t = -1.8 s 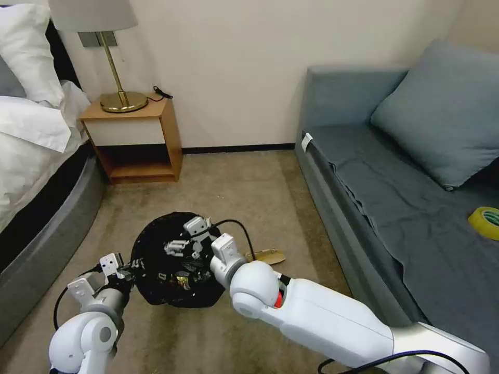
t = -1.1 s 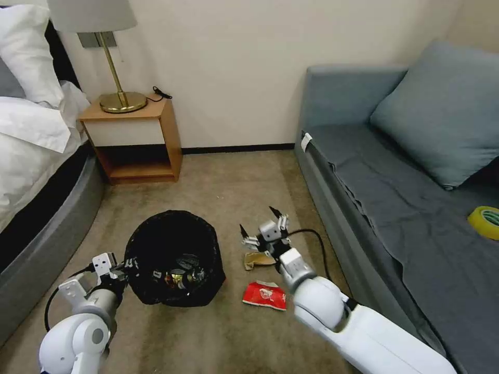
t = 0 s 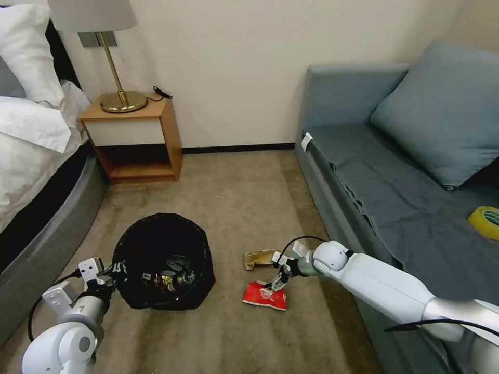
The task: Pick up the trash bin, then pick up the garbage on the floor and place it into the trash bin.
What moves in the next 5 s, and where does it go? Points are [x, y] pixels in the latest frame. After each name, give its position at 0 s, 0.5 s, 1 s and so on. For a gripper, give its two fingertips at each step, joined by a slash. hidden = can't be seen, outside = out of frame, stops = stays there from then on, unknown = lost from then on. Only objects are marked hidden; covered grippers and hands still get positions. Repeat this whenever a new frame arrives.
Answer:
trash bin with black liner: [164, 262] [161, 263] [163, 263] [162, 263] [163, 263] [165, 264] [176, 268] [187, 273] [191, 273] [197, 276] [196, 275]
clear plastic bottle with green label: [182, 270] [179, 270] [179, 271] [179, 270] [179, 271] [181, 272] [192, 278] [202, 283] [206, 285] [214, 286] [214, 285]
red snack wrapper: [264, 295] [264, 295] [264, 295] [264, 292] [269, 276] [267, 259] [232, 250] [198, 240] [193, 256] [208, 278] [208, 282]
robot's left gripper: [124, 258]/[125, 257] [122, 259]/[123, 259] [124, 260]/[125, 259] [123, 259]/[124, 259] [124, 257]/[126, 257] [124, 261]/[126, 260] [138, 264]/[139, 263] [151, 264]/[152, 264] [151, 263]/[152, 262] [160, 269]/[161, 268] [158, 267]/[159, 267]
robot's right gripper: [276, 264]/[266, 286] [276, 270]/[267, 291] [275, 274]/[266, 296] [272, 278]/[265, 294] [274, 277]/[272, 281] [277, 249]/[277, 249] [254, 197]/[254, 197] [199, 229]/[199, 229] [196, 254]/[196, 255] [225, 237]/[214, 252] [326, 206]/[290, 223]

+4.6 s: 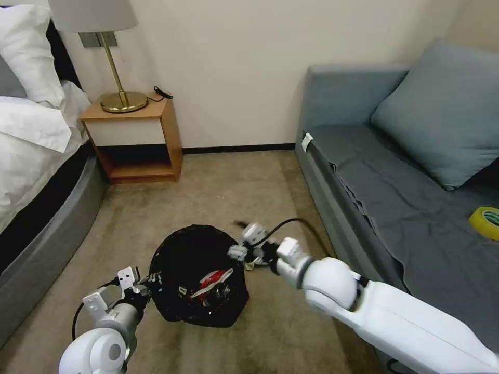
trash bin with black liner: [198, 277] [196, 274] [187, 270] [180, 267] [174, 265] [173, 265] [172, 265] [169, 265] [167, 268] [162, 270] [161, 269]
clear plastic bottle with green label: [216, 287] [214, 284] [205, 281] [198, 277] [194, 275] [193, 275] [192, 275] [190, 275] [186, 275] [182, 278] [182, 277]
red snack wrapper: [212, 283] [207, 281] [200, 277] [193, 274] [189, 272] [187, 272] [187, 272] [185, 271] [181, 273] [176, 275] [176, 274]
crumpled brown paper: [264, 259] [264, 259] [264, 259] [264, 259] [264, 259] [265, 264] [266, 275] [267, 285] stops
robot's left gripper: [161, 269]/[162, 269] [158, 267]/[159, 266] [150, 264]/[151, 263] [140, 260]/[141, 260] [135, 259]/[136, 258] [133, 259]/[134, 259] [132, 260]/[133, 259] [130, 260]/[131, 260] [127, 261]/[128, 260] [122, 265]/[123, 265] [127, 261]/[128, 261]
robot's right gripper: [236, 225]/[221, 242] [334, 210]/[297, 227] [346, 238]/[305, 250] [355, 248]/[312, 257] [349, 253]/[307, 263] [348, 252]/[305, 263] [343, 255]/[301, 266] [335, 256]/[295, 268] [310, 236]/[281, 256] [280, 247]/[266, 271] [282, 257]/[277, 280]

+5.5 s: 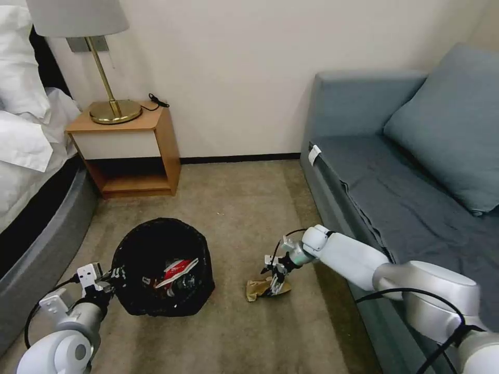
trash bin with black liner: [162, 267] [157, 267] [151, 268] [152, 267] [155, 265] [164, 269] [179, 272] [189, 274] [191, 274] [188, 278] [186, 281]
clear plastic bottle with green label: [182, 275] [176, 274] [172, 274] [172, 273] [176, 271] [184, 276] [198, 280] [207, 284] [210, 286] [206, 289] [202, 291]
red snack wrapper: [177, 273] [171, 273] [167, 272] [167, 271] [170, 270] [178, 275] [193, 278] [202, 280] [203, 283] [198, 288] [193, 292]
crumpled brown paper: [268, 288] [268, 288] [268, 288] [269, 288] [268, 275] [253, 220] [204, 192] [186, 242] [189, 254] [189, 267] [189, 281]
robot's left gripper: [124, 262]/[125, 262] [117, 263]/[119, 262] [111, 264]/[112, 263] [112, 262]/[113, 261] [114, 260]/[115, 260] [123, 265]/[124, 264] [142, 266]/[143, 265] [151, 268]/[152, 267] [151, 269]/[153, 268] [154, 269]/[155, 268] [148, 277]/[149, 276]
robot's right gripper: [264, 272]/[263, 294] [266, 277]/[266, 300] [265, 280]/[264, 303] [264, 284]/[263, 295] [265, 279]/[265, 279] [257, 215]/[257, 215] [206, 186]/[206, 186] [186, 237]/[186, 237] [192, 250]/[190, 253] [198, 245]/[186, 268] [223, 225]/[203, 260]

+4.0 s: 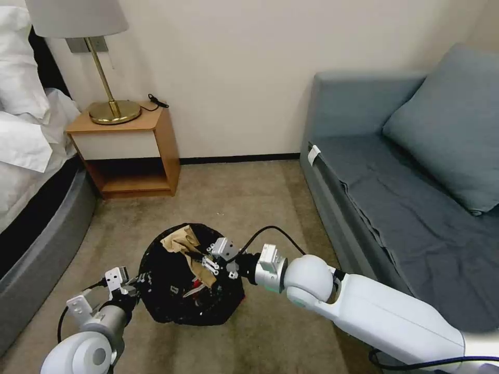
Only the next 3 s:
trash bin with black liner: [191, 274] [188, 278] [186, 281] stops
clear plastic bottle with green label: [210, 286] [206, 289] [202, 291] [200, 293] hidden hidden hidden
red snack wrapper: [203, 283] [198, 288] [193, 292] [189, 295] hidden hidden hidden
crumpled brown paper: [189, 254] [189, 267] [189, 281] [189, 288] stops
robot's left gripper: [151, 269]/[153, 268] [154, 269]/[155, 268] [148, 277]/[149, 276] [145, 284]/[146, 283] [136, 280]/[154, 272] [125, 260]/[162, 257] [148, 269]/[188, 269]
robot's right gripper: [192, 250]/[190, 253] [198, 245]/[186, 268] [223, 225]/[203, 260] [270, 218]/[242, 245] [316, 231]/[283, 253] [353, 242]/[313, 254] [361, 247]/[319, 253]

